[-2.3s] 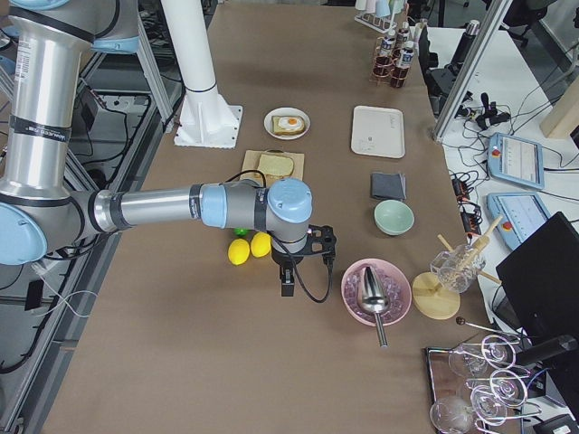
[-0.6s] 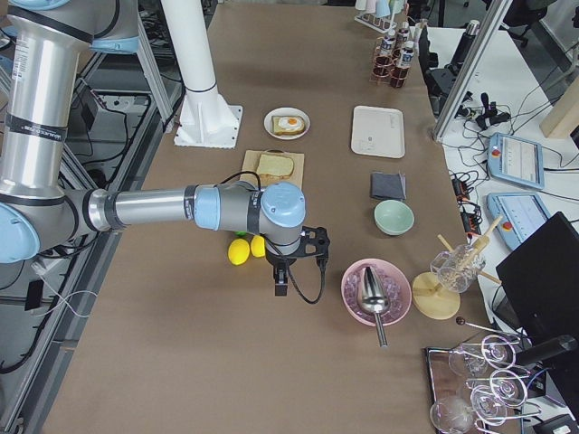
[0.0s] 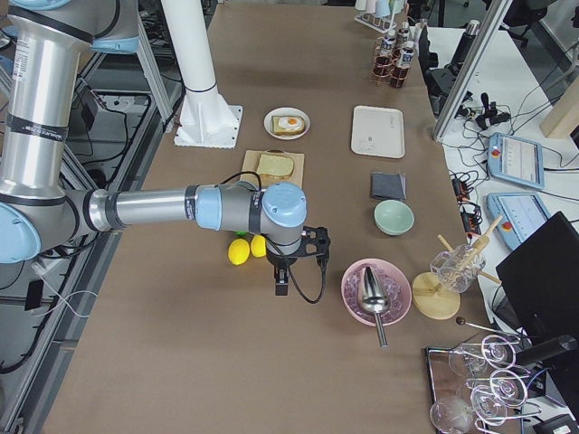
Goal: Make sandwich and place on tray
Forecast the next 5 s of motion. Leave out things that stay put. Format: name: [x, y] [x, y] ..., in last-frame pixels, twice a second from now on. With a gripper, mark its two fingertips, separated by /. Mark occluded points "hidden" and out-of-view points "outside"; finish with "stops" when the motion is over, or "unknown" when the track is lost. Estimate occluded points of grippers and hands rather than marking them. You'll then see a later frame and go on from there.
robot's right gripper: [281, 258]/[281, 290] [284, 248]/[286, 279] [286, 238]/[291, 268] [287, 220]/[290, 249] [292, 207]/[291, 234] [291, 197]/[289, 223] [287, 192]/[286, 217] [286, 180]/[283, 203] [284, 166]/[280, 185] [279, 163]/[276, 180] [274, 161]/[270, 176]

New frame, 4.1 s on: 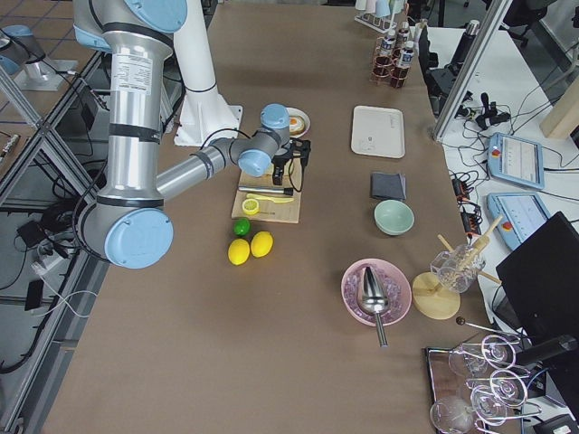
plain bread slice: [276, 165] [276, 165] [276, 165] [276, 165] [276, 165] [277, 160] [280, 148] [283, 136] [285, 128] [287, 122] [288, 118]
robot's right gripper: [283, 165]/[279, 184] [277, 161]/[274, 178] [273, 161]/[270, 176] [273, 165]/[270, 179] [272, 169]/[270, 179] [271, 171]/[270, 172] [276, 159]/[276, 160] [281, 138]/[281, 139] [282, 119]/[282, 120] stops

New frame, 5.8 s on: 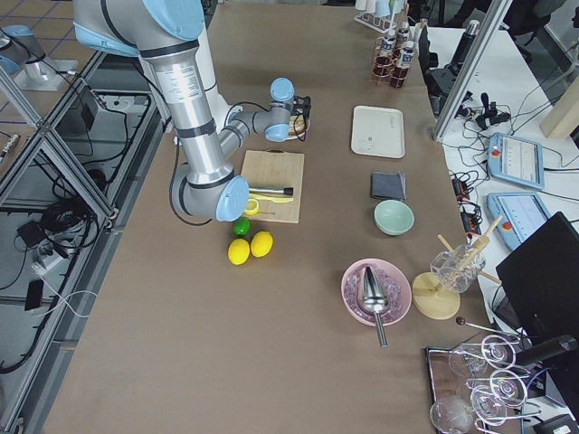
plain bread slice: [288, 118] [288, 118] [288, 118] [288, 118] [288, 118] [288, 118] [288, 118] [288, 118] [288, 118] [288, 118] [299, 116]
bread slice with fried egg: [288, 125] [288, 125] [288, 125] [288, 125] [288, 125] [288, 125] [288, 125] [288, 125] [288, 125] [288, 125] [299, 123]
robot's left gripper: outside outside outside [314, 23]/[315, 28] [313, 56]/[314, 62] [300, 77]/[301, 85] [294, 93]/[294, 100] [288, 101]/[288, 106] [285, 105]/[284, 109] [284, 107]/[284, 108] [290, 107]/[290, 107]
robot's right gripper: [286, 119]/[286, 120] [287, 113]/[286, 128] [299, 116]/[296, 137] [312, 137]/[308, 158] [310, 166]/[309, 189] [303, 189]/[302, 213] [296, 202]/[294, 227] [293, 205]/[292, 230] stops

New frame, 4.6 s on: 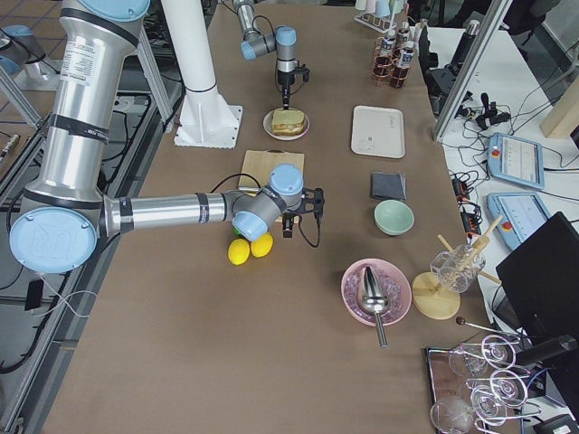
plain bread slice: [288, 118] [301, 116] [315, 114] [329, 113] [345, 115] [362, 118] [375, 121] [378, 122] stops
round white plate: [286, 124] [299, 122] [313, 120] [327, 119] [343, 121] [359, 124] [372, 126] [375, 127] stops
bread slice with fried egg: [288, 125] [301, 123] [315, 121] [329, 120] [345, 123] [361, 125] [374, 128] [377, 129] stops
robot's left gripper: [285, 107]/[285, 107] [291, 107]/[291, 108] [302, 105]/[302, 105] [326, 100]/[326, 101] [347, 98]/[347, 98] [360, 105]/[360, 105] [366, 110]/[366, 110] [370, 110]/[370, 110] [373, 109]/[373, 111] [374, 103]/[376, 110] [363, 77]/[365, 84]

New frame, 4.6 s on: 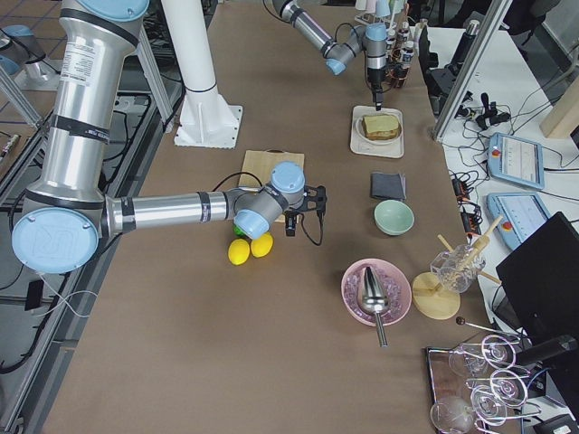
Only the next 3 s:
robot's left gripper: [373, 100]/[376, 108] [361, 71]/[362, 78] [339, 34]/[338, 41] [324, 2]/[320, 11] outside stops
robot's right gripper: [292, 204]/[291, 230] [294, 206]/[293, 232] [295, 223]/[295, 250] [294, 260]/[298, 289] [293, 275]/[297, 305] [286, 280]/[289, 310] [286, 280]/[289, 310]

